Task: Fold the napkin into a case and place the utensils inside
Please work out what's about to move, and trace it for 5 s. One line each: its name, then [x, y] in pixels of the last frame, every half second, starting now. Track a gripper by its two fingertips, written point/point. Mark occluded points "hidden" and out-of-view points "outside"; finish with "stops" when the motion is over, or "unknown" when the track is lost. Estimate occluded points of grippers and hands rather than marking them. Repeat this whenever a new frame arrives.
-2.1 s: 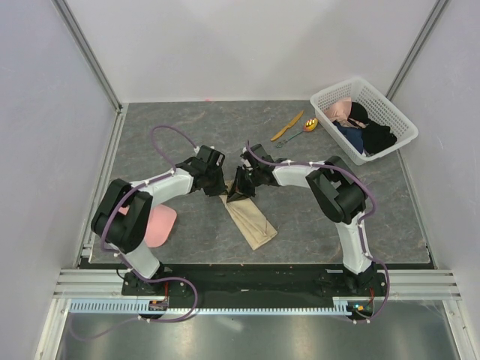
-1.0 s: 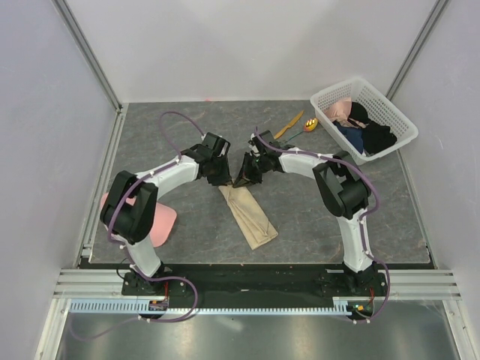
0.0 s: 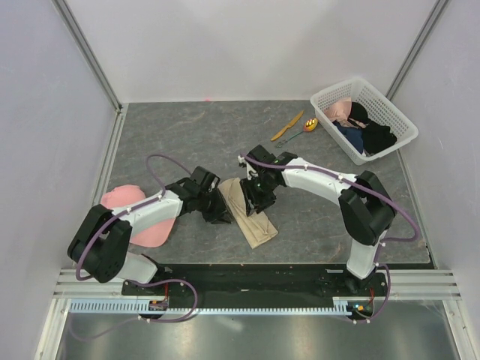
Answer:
robot's left gripper: [231, 220]/[233, 219] [231, 230]/[232, 229] [237, 228]/[237, 227] [242, 227]/[242, 227] [242, 229]/[242, 229] [239, 231]/[239, 231] [235, 227]/[235, 227] [239, 226]/[239, 226] [236, 230]/[236, 230] [237, 200]/[237, 200] [236, 210]/[236, 210]
robot's right gripper: [248, 214]/[256, 212] [250, 218]/[256, 214] [251, 219]/[254, 217] [245, 222]/[245, 222] [242, 224]/[247, 222] [246, 222]/[246, 222] [247, 222]/[247, 222] [242, 222]/[242, 222] [243, 230]/[243, 230] [241, 229]/[243, 229] [241, 219]/[245, 219]

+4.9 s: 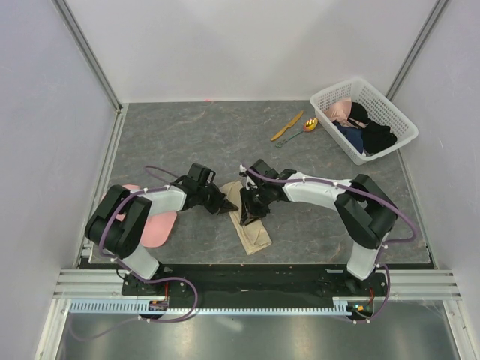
beige napkin: [245, 218] [245, 219] [245, 220] [245, 221] [244, 221] [239, 222] [234, 224] [223, 231] [232, 225] [242, 218] [241, 217]
robot's left gripper: [237, 208]/[237, 208] [235, 212]/[235, 212] [233, 201]/[235, 200] [202, 199]/[205, 197] [194, 210]/[197, 208] [193, 212]/[196, 210] [191, 214]/[193, 212] [190, 207]/[193, 205] [197, 205]/[200, 203] [220, 200]/[222, 198] [229, 198]/[230, 197]
robot's right gripper: [242, 224]/[245, 223] [245, 241]/[247, 241] [240, 227]/[244, 226] [232, 214]/[240, 212] [234, 225]/[242, 221] [235, 227]/[240, 224] [229, 224]/[229, 224] [221, 227]/[221, 227] [236, 220]/[237, 220] [257, 206]/[265, 205] [266, 248]/[267, 248]

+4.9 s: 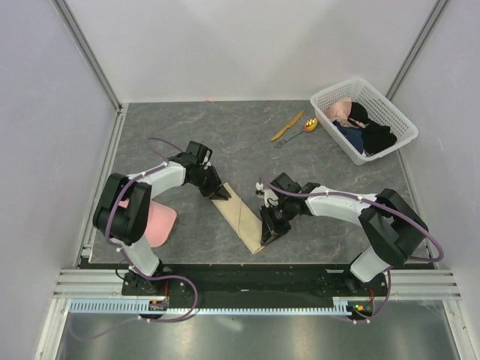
beige napkin: [241, 218] [239, 217] [239, 216] [239, 203] [240, 175] [241, 166] [238, 169] [235, 181] [234, 185] stops
robot's left gripper: [228, 198]/[230, 196] [223, 191]/[226, 189] [208, 194]/[213, 192] [202, 204]/[208, 201] [212, 182]/[218, 179] [218, 165]/[221, 164] [222, 184]/[224, 182] [217, 200]/[220, 198] [208, 203]/[214, 201] [204, 191]/[211, 190] [204, 189]/[211, 187]
robot's right gripper: [262, 243]/[263, 243] [265, 238]/[267, 237] [254, 257]/[257, 256] [239, 250]/[241, 250] [269, 176]/[272, 176] [269, 167]/[273, 167] [256, 167]/[259, 168] [247, 195]/[251, 196] [279, 152]/[292, 158] [290, 134]/[299, 138] [295, 138]/[297, 139]

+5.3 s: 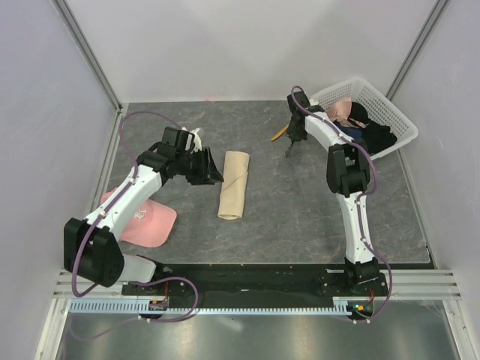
gold spoon with ornate handle: [295, 137] [282, 161] [274, 175] [273, 173] [271, 172] [269, 170] [258, 163] [239, 153] [238, 154] [239, 158] [240, 164]
robot's left gripper: [215, 182]/[223, 180] [249, 185]/[258, 182] [256, 196]/[266, 193] [263, 196]/[263, 196] [261, 195]/[261, 195] [261, 194]/[261, 194] [241, 187]/[246, 185] [226, 196]/[226, 196] [226, 204]/[226, 204] [226, 209]/[226, 209] [226, 212]/[226, 212]
robot's right gripper: [293, 141]/[293, 141] [275, 181]/[275, 181] [272, 181]/[272, 181] [271, 179]/[274, 182] [271, 171]/[276, 175] [272, 173]/[274, 175] [260, 156]/[260, 156] [238, 142]/[238, 142] [242, 146]/[242, 146] [241, 151]/[241, 151] [244, 159]/[244, 159]

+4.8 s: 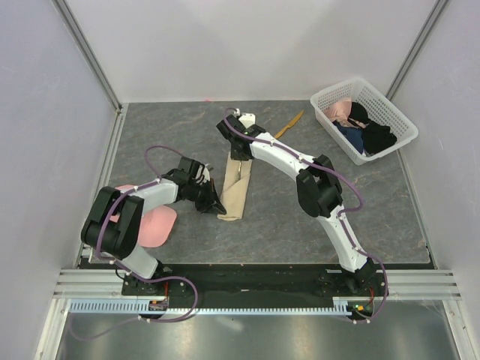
gold spoon with ornate handle: [240, 162] [241, 168] [242, 170] [244, 174] [244, 177] stops
gold knife: [288, 125] [288, 125] [288, 125] [288, 125] [288, 125] [288, 125] [288, 125] [288, 125] [288, 125] hidden [292, 194]
robot's left gripper: [226, 212]/[226, 212] [227, 211]/[227, 211] [235, 214]/[235, 214] [235, 217]/[235, 217] [235, 217]/[235, 217] [235, 217]/[235, 217] [235, 208]/[237, 208] [235, 205]/[237, 205] [234, 201]/[236, 200] [233, 197]/[236, 196] [237, 194]/[240, 193]
robot's right gripper: [243, 157]/[243, 157] [243, 162]/[243, 162] [244, 164]/[244, 164] [247, 170]/[247, 170] [247, 178]/[247, 178] [245, 179]/[249, 180] [247, 159]/[261, 162] [266, 130]/[280, 133] [270, 136]/[282, 138] [280, 146]/[280, 146] [286, 207]/[286, 207]

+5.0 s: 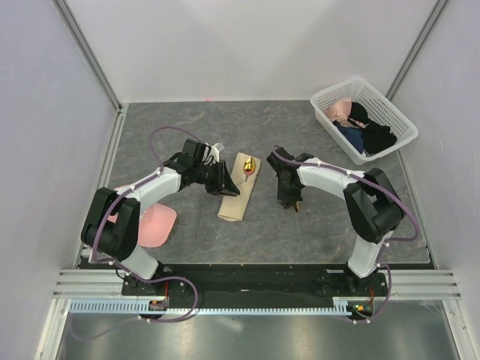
gold knife: [292, 193] [294, 200] [295, 202] [290, 201] [279, 197] [273, 193] [269, 188] [268, 188] stops
robot's left gripper: [237, 194]/[239, 193] [237, 195]/[240, 193] [237, 194]/[240, 193] [237, 195]/[241, 193] [251, 197]/[258, 195] [255, 203]/[264, 201] [264, 205]/[265, 205] [262, 205]/[262, 205] stops
robot's right gripper: [286, 206]/[286, 206] [286, 182]/[296, 182] [288, 199]/[297, 198] [290, 200]/[290, 200] [278, 196]/[278, 196] [272, 190]/[272, 190] [269, 188]/[269, 188] [265, 179]/[271, 182] [266, 178]/[274, 183] [267, 176]/[272, 179] [267, 179]/[270, 180]

